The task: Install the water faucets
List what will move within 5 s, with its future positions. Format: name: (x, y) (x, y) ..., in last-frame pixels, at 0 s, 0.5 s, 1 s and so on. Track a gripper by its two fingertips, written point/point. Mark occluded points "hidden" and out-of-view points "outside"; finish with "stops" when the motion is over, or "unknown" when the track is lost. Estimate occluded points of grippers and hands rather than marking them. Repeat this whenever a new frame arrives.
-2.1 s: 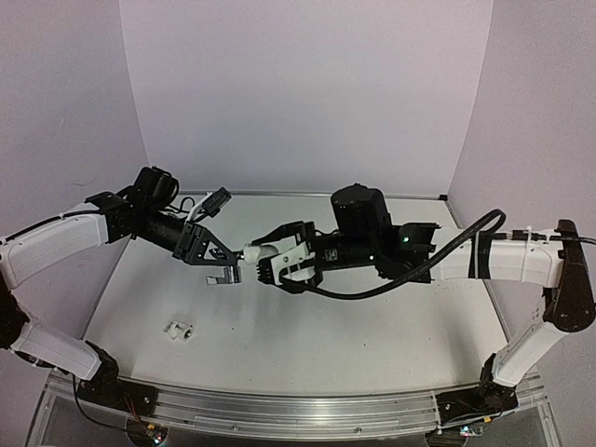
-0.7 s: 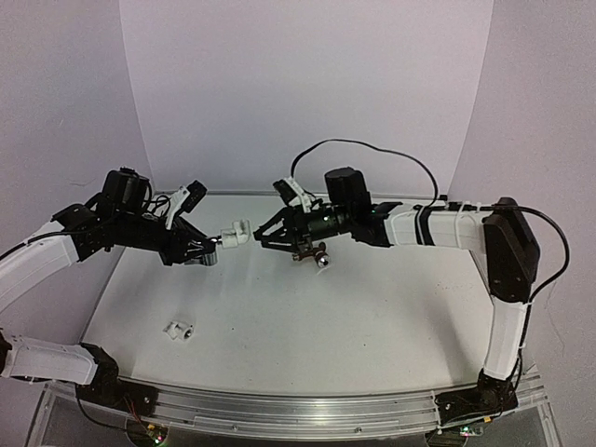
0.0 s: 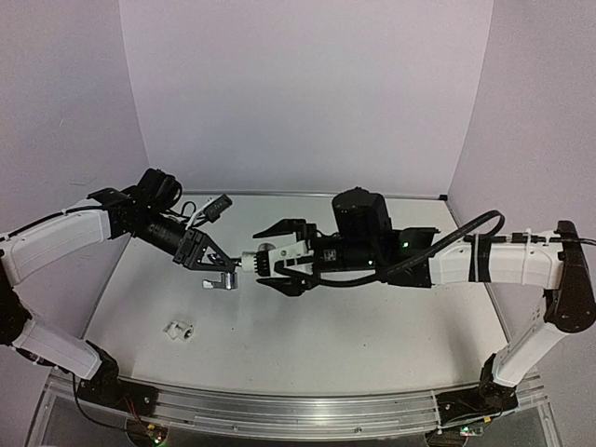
chrome faucet: (222, 275) (219, 273) (217, 271) (215, 272) (216, 274) (298, 264) (397, 246) (409, 252) (410, 257) (410, 257) hidden
white elbow pipe fitting: (257, 261) (255, 259) (254, 258) (254, 264) (255, 267) (323, 266) (414, 250) (425, 261) (424, 271) stops
left gripper: (235, 269)/(235, 262) (232, 267)/(232, 260) (230, 266)/(230, 258) (228, 266)/(228, 260) (228, 266)/(228, 260) (212, 210)/(211, 207) (219, 223)/(218, 219) (220, 222)/(219, 218) (221, 227)/(221, 223) (219, 249)/(223, 243) (186, 280)/(202, 271)
right gripper: (252, 237)/(256, 280) (248, 241)/(249, 275) (243, 246)/(241, 269) (239, 258)/(240, 267) (238, 261)/(240, 266) (309, 252)/(311, 259) (405, 237)/(417, 255) (420, 247)/(430, 265) (412, 257)/(424, 274) (365, 255)/(377, 266) (335, 268)/(349, 276)

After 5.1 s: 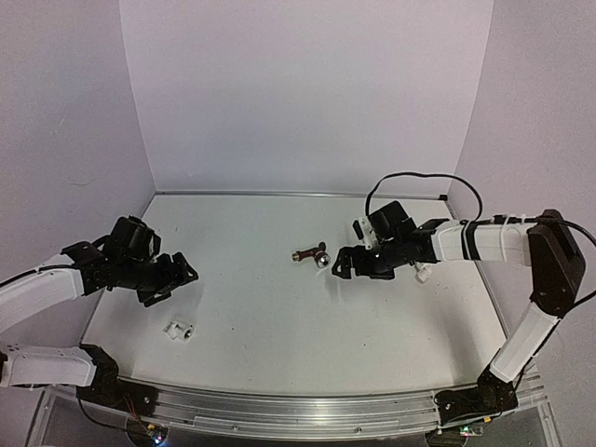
white elbow pipe fitting: (179, 331) (179, 331) (179, 331) (189, 304) (208, 292) (232, 290) (253, 289) (255, 291) (258, 296) stops
left gripper: (180, 284)/(198, 276) (152, 332)/(181, 317) (165, 339)/(193, 326) (179, 304)/(199, 296) (200, 289)/(214, 282) (223, 285)/(235, 279) (245, 282)/(254, 275) (249, 279)/(261, 273) (247, 276)/(272, 267) (251, 289)/(268, 283) (255, 292)/(262, 288)
right gripper: (332, 270)/(346, 278) (317, 277)/(335, 284) (312, 281)/(332, 286) (315, 287)/(334, 291) (300, 286)/(318, 291) (274, 281)/(290, 289) (251, 278)/(265, 288) (251, 283)/(257, 290) (258, 298)/(262, 305) stops

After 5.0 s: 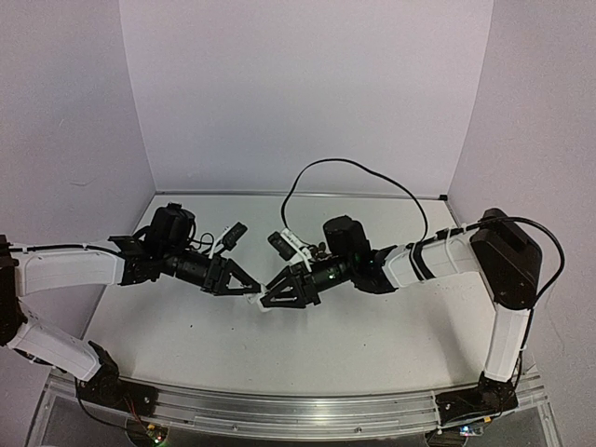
white elbow pipe fitting: (257, 299) (251, 292) (210, 269) (208, 279) (205, 289) stops
brown faucet with chrome knob: (314, 255) (314, 255) hidden hidden (314, 255) (305, 249) (293, 240) (284, 233) (282, 234) (282, 236) (283, 239)
left gripper: (255, 292)/(262, 288) (248, 287)/(255, 282) (209, 273)/(215, 266) (209, 278)/(217, 274) (209, 284)/(219, 281) (226, 273)/(237, 269) (251, 256)/(261, 249) (270, 243)/(278, 232) (267, 241)/(271, 230) stops
right gripper: (260, 298)/(264, 306) (262, 291)/(267, 299) (290, 263)/(306, 276) (300, 261)/(314, 270) (311, 258)/(322, 265) (304, 251)/(313, 258) (292, 243)/(298, 251) (284, 233)/(289, 244) (295, 218)/(303, 232) (295, 213)/(303, 228) (279, 225)/(283, 236)

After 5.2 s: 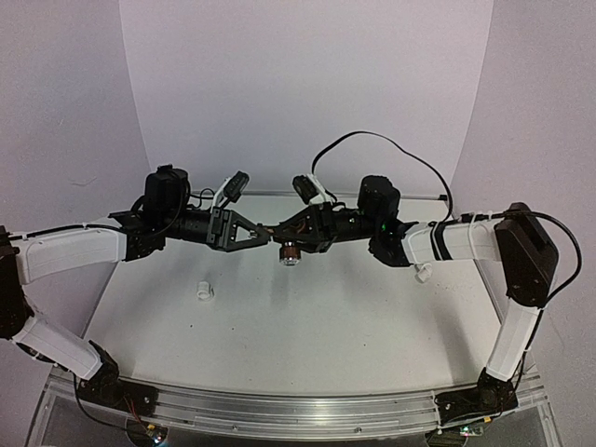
white elbow pipe fitting: (205, 291) (205, 291) (205, 291) (206, 290) (212, 289) (217, 287) (227, 259) (247, 178) (250, 188) (246, 186) (243, 189)
brown faucet with chrome knob: (284, 240) (298, 244) (346, 254) (361, 251) (361, 251) (361, 251) (349, 241) (316, 213) (308, 198) (302, 193) (296, 198)
left gripper: (268, 241)/(270, 233) (252, 246)/(261, 237) (199, 267)/(229, 257) (184, 290)/(218, 285) (194, 287)/(222, 284) (204, 285)/(226, 284) (219, 255)/(232, 254) (243, 171)/(245, 166) (248, 181)/(250, 174) (245, 178)/(248, 173) (243, 182)/(246, 177)
right gripper: (271, 231)/(274, 239) (286, 234)/(289, 243) (334, 245)/(338, 254) (350, 243)/(353, 252) (348, 242)/(351, 251) (346, 242)/(349, 250) (335, 230)/(337, 242) (307, 198)/(306, 219) (298, 186)/(295, 206) (292, 180)/(289, 199) (285, 187)/(282, 204)

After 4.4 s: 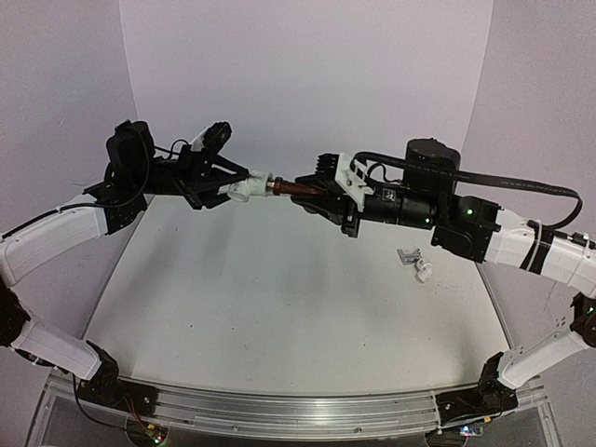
white elbow pipe fitting: (248, 186) (242, 186) (246, 201) (244, 200) (236, 192) (230, 196) (230, 203) (231, 208) (228, 211) (225, 213) (240, 236)
brown faucet with chrome knob: (304, 193) (296, 195) (297, 211) (292, 213) (285, 207) (279, 208) (280, 210) (279, 208) (272, 203) (265, 198) (283, 223)
left gripper: (246, 178)/(249, 172) (242, 179)/(245, 173) (246, 195)/(248, 189) (243, 195)/(245, 189) (235, 192)/(235, 185) (229, 200)/(228, 185) (230, 212)/(228, 191) (232, 220)/(228, 198) (230, 222)/(223, 203) (228, 224)/(219, 208) (240, 241)/(236, 231)
right gripper: (295, 179)/(292, 198) (285, 183)/(283, 200) (287, 201)/(283, 216) (282, 204)/(279, 216) (274, 199)/(273, 207) (265, 200)/(265, 209) (264, 203)/(266, 213) (275, 203)/(278, 212) (294, 201)/(295, 209) (312, 198)/(313, 205) (319, 200)/(320, 231)

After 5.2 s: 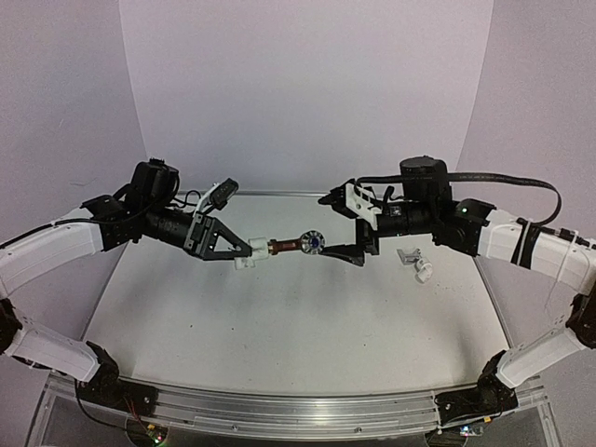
white elbow pipe fitting: (251, 252) (251, 247) (250, 241) (235, 219) (224, 219) (242, 260) (242, 265) (241, 268) (242, 260) (236, 234) (230, 219)
brown faucet with chrome knob: (299, 244) (298, 236) (297, 227) (275, 203) (262, 201) (288, 250) (293, 257) (294, 269) (292, 259) (282, 229) (270, 214)
left gripper: (250, 254)/(251, 248) (250, 251)/(249, 239) (250, 248)/(246, 231) (238, 230)/(230, 211) (226, 229)/(218, 213) (240, 267)/(239, 258) (237, 267)/(241, 259) (237, 269)/(240, 262) (239, 260)/(242, 254) (235, 238)/(232, 225) (229, 224)/(226, 213)
right gripper: (319, 201)/(319, 251) (307, 215)/(307, 248) (295, 229)/(295, 244) (283, 212)/(289, 226) (301, 197)/(304, 229) (307, 224)/(312, 276) (311, 275)/(300, 237) (296, 273)/(289, 243) (292, 252)/(289, 262) (279, 228)/(278, 247) (295, 213)/(291, 227)

